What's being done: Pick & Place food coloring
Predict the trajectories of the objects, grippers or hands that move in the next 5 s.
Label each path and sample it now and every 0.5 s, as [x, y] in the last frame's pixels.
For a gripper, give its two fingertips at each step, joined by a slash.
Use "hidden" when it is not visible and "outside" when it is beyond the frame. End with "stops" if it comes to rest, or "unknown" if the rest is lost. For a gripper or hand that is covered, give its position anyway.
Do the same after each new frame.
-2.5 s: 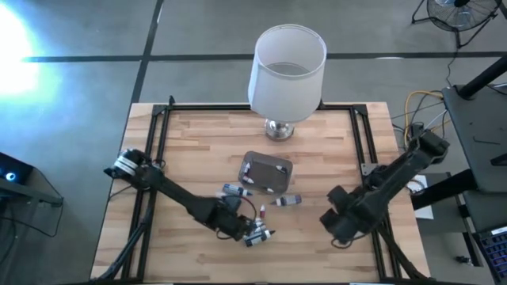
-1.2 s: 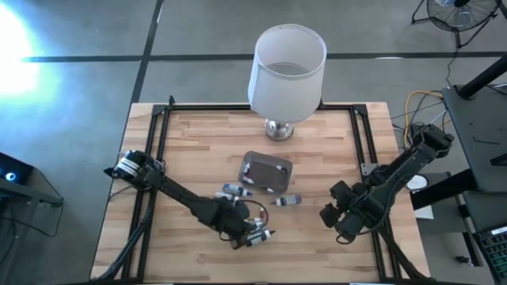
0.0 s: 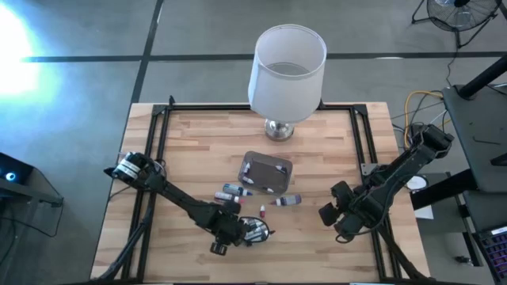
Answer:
robot's left gripper: [234, 228]/[232, 237] [233, 228]/[231, 236] [233, 230]/[233, 232] [239, 225]/[239, 226] [254, 184]/[255, 184] [260, 167]/[265, 173] [247, 215]/[252, 223] [242, 217]/[242, 227] [246, 212]/[242, 221] [249, 219]/[244, 227] [247, 220]/[244, 225]
robot's right gripper: [326, 206]/[336, 200] [326, 206]/[336, 200] [326, 206]/[337, 200] [327, 205]/[336, 198] [327, 197]/[336, 190] [326, 198]/[336, 191] [315, 209]/[322, 201] [309, 212]/[314, 201] stops

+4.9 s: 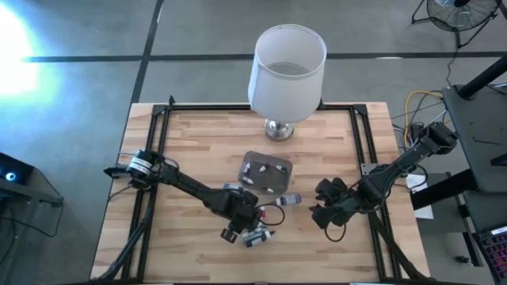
small food coloring bottle: [268, 189] [268, 189] [268, 189] [268, 189] [268, 189] [268, 189] [268, 189] [266, 186] [263, 183] stops
small food coloring bottle: [264, 167] hidden hidden hidden [263, 164] [263, 164] [263, 164] [261, 162] [258, 159] stops
robot's left gripper: [248, 220]/[244, 226] [246, 221]/[245, 224] [247, 202]/[247, 204] [255, 163]/[258, 167] [261, 212]/[263, 222] [255, 220]/[259, 228] [244, 216]/[248, 224] [236, 229]/[242, 236] [229, 224]/[236, 229] [226, 222]/[233, 227] [226, 221]/[233, 227]
robot's right gripper: [310, 208]/[316, 199] [310, 208]/[317, 199] [311, 206]/[317, 197] [310, 204]/[317, 195] [310, 205]/[317, 195] [307, 209]/[312, 199] [299, 227]/[300, 214] [278, 229]/[275, 217] [270, 225]/[267, 216] [267, 223]/[265, 217] [267, 214]/[267, 212]

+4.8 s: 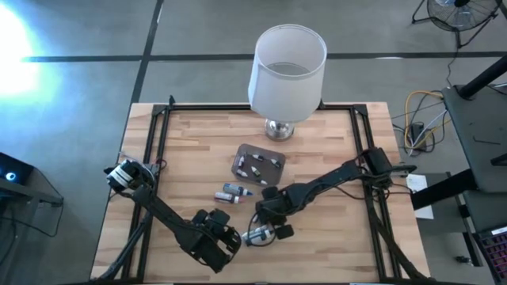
small food coloring bottle: hidden [257, 217] [257, 217] [257, 217] hidden hidden hidden hidden [264, 177] [263, 177] [260, 174]
small red food coloring bottle: hidden [261, 208] [261, 208] [261, 208] hidden hidden [272, 194] stops
robot's left gripper: [226, 222]/[233, 227] [231, 222]/[237, 228] [249, 204]/[255, 209] [256, 210]/[263, 214] [255, 213]/[261, 216] [259, 205]/[261, 206] [267, 168]/[269, 169] [258, 158]/[264, 164] [235, 168]/[241, 176] [212, 172]/[220, 178] [198, 170]/[206, 175]
robot's right gripper: [271, 219]/[270, 217] [267, 178]/[269, 172] [289, 177]/[297, 162] [305, 185]/[315, 174] [302, 187]/[312, 176] [302, 187]/[312, 176] [302, 186]/[311, 174] [296, 190]/[303, 176] [286, 197]/[292, 183] [274, 201]/[280, 187] [268, 190]/[275, 177]

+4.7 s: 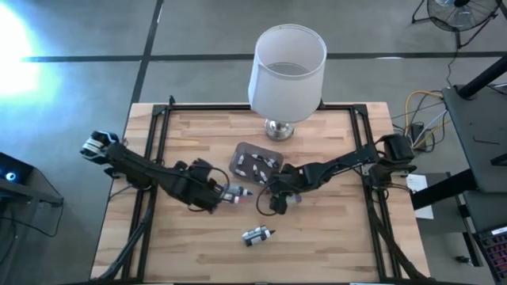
small food coloring bottle: [255, 169] [243, 165] [247, 165] stops
small red food coloring bottle: [271, 192] [271, 192] hidden hidden hidden hidden hidden [255, 160] stops
robot's left gripper: [203, 173]/[211, 178] [198, 169]/[207, 174] [198, 168]/[207, 172] [200, 170]/[209, 174] [205, 170]/[214, 174] [207, 165]/[215, 171] [214, 166]/[220, 173] [236, 179]/[241, 186] [240, 211]/[246, 216] [245, 223]/[251, 229] [241, 233]/[245, 241]
robot's right gripper: [270, 198]/[276, 184] [276, 195]/[281, 180] [275, 199]/[275, 184] [274, 200]/[274, 188] [273, 197]/[273, 192] [263, 194]/[264, 191] [258, 160]/[262, 157] [269, 188]/[273, 175] [277, 214]/[278, 201] [278, 220]/[278, 207] [278, 220]/[279, 206]

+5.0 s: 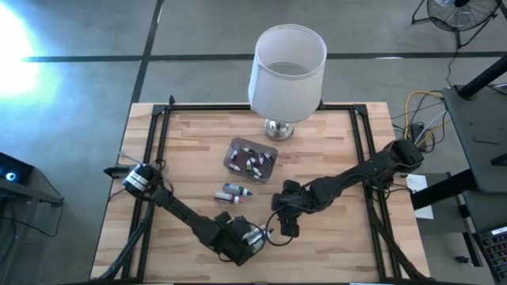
small food coloring bottle: [248, 235] hidden hidden hidden hidden hidden [238, 153] stops
robot's left gripper: [241, 233]/[245, 241] [245, 229]/[248, 237] [247, 231]/[248, 237] [252, 200]/[253, 201] [241, 147]/[245, 151] [244, 160]/[251, 170] [227, 207]/[236, 213] [219, 211]/[227, 218] [215, 207]/[224, 213] stops
robot's right gripper: [278, 220]/[279, 206] [283, 227]/[285, 214] [298, 237]/[302, 225] [293, 217]/[298, 206] [294, 201]/[300, 191] [290, 225]/[292, 212] [264, 227]/[261, 215] [259, 233]/[256, 223] [262, 233]/[259, 226] [260, 234]/[258, 226] [258, 229]/[257, 224]

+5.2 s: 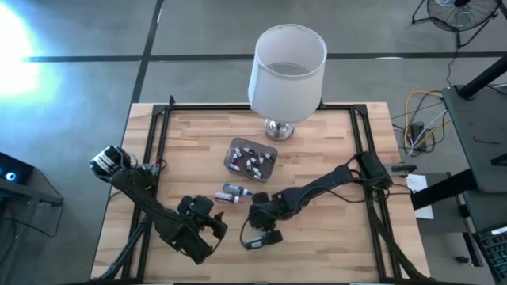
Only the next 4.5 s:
large purple food coloring bottle: hidden hidden [291, 201] [291, 201] [291, 201] hidden hidden hidden [267, 186] [276, 186]
robot's left gripper: [214, 205]/[223, 211] [214, 202]/[223, 208] [217, 191]/[225, 199] [231, 194]/[231, 205] [237, 206]/[239, 217] [228, 217]/[233, 227] stops
robot's right gripper: [257, 225]/[256, 222] [248, 174]/[249, 170] [255, 166]/[259, 153] [278, 202]/[279, 186] [298, 212]/[295, 197] [292, 211]/[285, 197] [291, 213]/[285, 201] [289, 213]/[285, 203] [264, 202]/[265, 195] [269, 186]/[272, 180]

